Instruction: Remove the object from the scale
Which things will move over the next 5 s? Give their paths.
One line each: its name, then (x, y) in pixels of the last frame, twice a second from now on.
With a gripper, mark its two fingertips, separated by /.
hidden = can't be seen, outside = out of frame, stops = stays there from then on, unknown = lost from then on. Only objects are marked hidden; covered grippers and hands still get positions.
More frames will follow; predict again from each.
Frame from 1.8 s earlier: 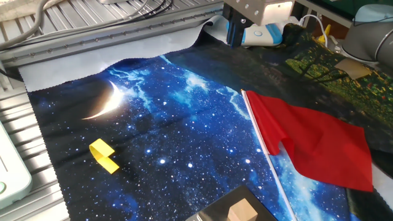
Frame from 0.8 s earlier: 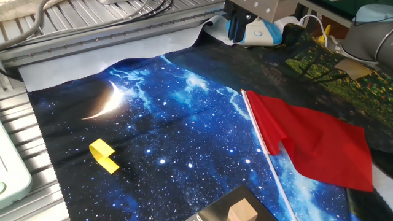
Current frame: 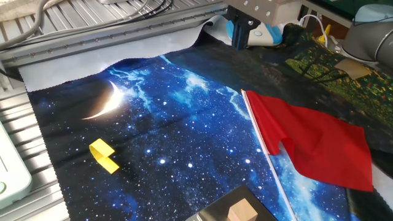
gripper: (235, 47)/(239, 49) (233, 46)/(238, 48) (232, 45)/(237, 47) (230, 44)/(235, 46) (222, 44)/(227, 46) (220, 43)/(225, 45) (217, 45)/(222, 48) (209, 62)/(216, 65) (218, 150)/(229, 157) (228, 203)/(242, 207) (230, 218)/(247, 220)

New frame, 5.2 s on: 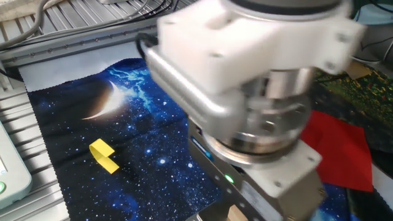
wooden cube: (243, 214) (243, 214) (243, 214) (243, 214) (243, 214) (243, 214) (243, 214) (242, 214) (242, 213) (240, 211) (232, 204)
gripper: (229, 217)/(247, 220) (225, 202)/(243, 220) (229, 202)/(247, 220) (232, 203)/(250, 220) (233, 204)/(252, 220) (233, 204)/(251, 220) (233, 205)/(250, 220) (235, 206)/(249, 220) (234, 205)/(248, 220) (233, 204)/(247, 219) (226, 198)/(239, 212)

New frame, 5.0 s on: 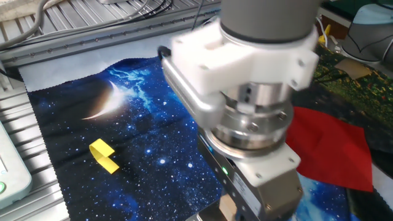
wooden cube: (232, 204) (219, 193) (206, 172) (193, 151) (186, 145) (181, 152) (177, 158) stops
gripper: (226, 198)/(239, 212) (213, 187)/(225, 201) (201, 166)/(212, 179) (188, 146)/(199, 157) (181, 140)/(192, 151) (176, 146)/(187, 157) (172, 152)/(183, 163) stops

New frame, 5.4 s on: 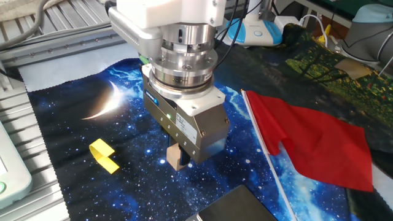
wooden cube: (178, 157) (179, 156) (182, 152) (189, 150) (192, 150) (191, 152) (184, 158) (171, 168) stops
gripper: (173, 150)/(184, 162) (174, 150)/(185, 162) (177, 147)/(188, 159) (184, 145)/(195, 156) (187, 144)/(199, 155) (186, 146)/(198, 157) (179, 152)/(191, 163) (166, 162)/(177, 174) (165, 161)/(178, 174) (164, 160)/(180, 175) (166, 156)/(183, 172)

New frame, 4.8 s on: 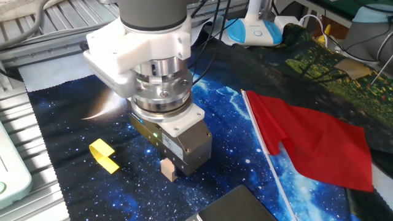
gripper: (163, 159)/(181, 175) (171, 153)/(188, 168) (178, 146)/(195, 161) (187, 144)/(202, 157) (195, 150)/(206, 159) (198, 157)/(204, 162) (196, 154)/(202, 160) (195, 153)/(202, 158) (196, 154)/(202, 160) (195, 156)/(201, 161) (198, 147)/(204, 152)

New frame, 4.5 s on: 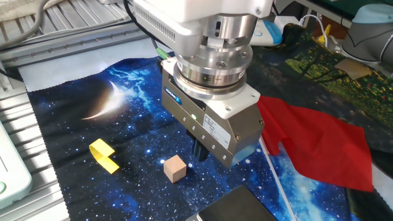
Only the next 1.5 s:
gripper: (195, 156)/(201, 161) (198, 147)/(204, 152) (200, 138)/(207, 144) (202, 133)/(209, 138)

